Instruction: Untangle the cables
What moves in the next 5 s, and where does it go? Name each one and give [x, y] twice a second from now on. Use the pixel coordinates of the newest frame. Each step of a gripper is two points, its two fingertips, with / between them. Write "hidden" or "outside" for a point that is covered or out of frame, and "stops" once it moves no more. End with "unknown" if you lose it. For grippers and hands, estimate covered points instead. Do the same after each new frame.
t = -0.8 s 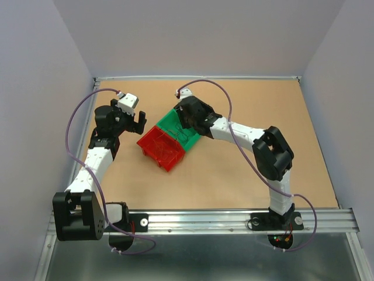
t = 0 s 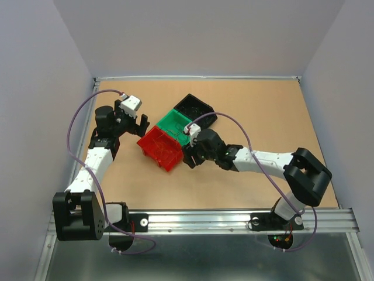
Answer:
red plastic bin: [161, 148] [161, 148] [158, 145] [157, 144] stops
robot's right gripper: [183, 159]/[191, 152] [176, 168]/[183, 158] [176, 157]/[177, 156] [172, 156]/[175, 151] [175, 164]/[180, 155] [175, 165]/[181, 156] [174, 161]/[179, 154] [171, 157]/[173, 154] [172, 157]/[172, 157] [158, 148]/[158, 148] [157, 148]/[157, 148]

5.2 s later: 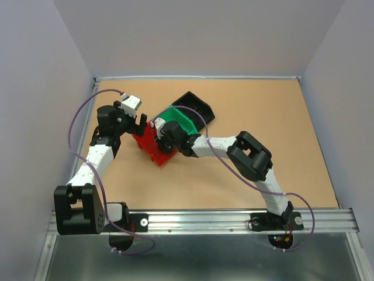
robot's left gripper: [130, 114]/[147, 123] [125, 114]/[142, 121] [124, 114]/[142, 121] [126, 114]/[143, 121] [127, 114]/[144, 122] [127, 114]/[144, 122] [122, 114]/[140, 120] [118, 113]/[136, 117] [116, 113]/[135, 117] [117, 112]/[135, 117] [117, 108]/[136, 116]
robot's right gripper: [158, 149]/[158, 149] [162, 141]/[165, 138] [164, 134]/[170, 129] [171, 125]/[179, 120] [173, 129]/[173, 129] [160, 140]/[160, 140] [157, 144]/[157, 144] [156, 145]/[156, 145] [156, 138]/[160, 135] [159, 127]/[174, 117] [206, 132]/[226, 126]

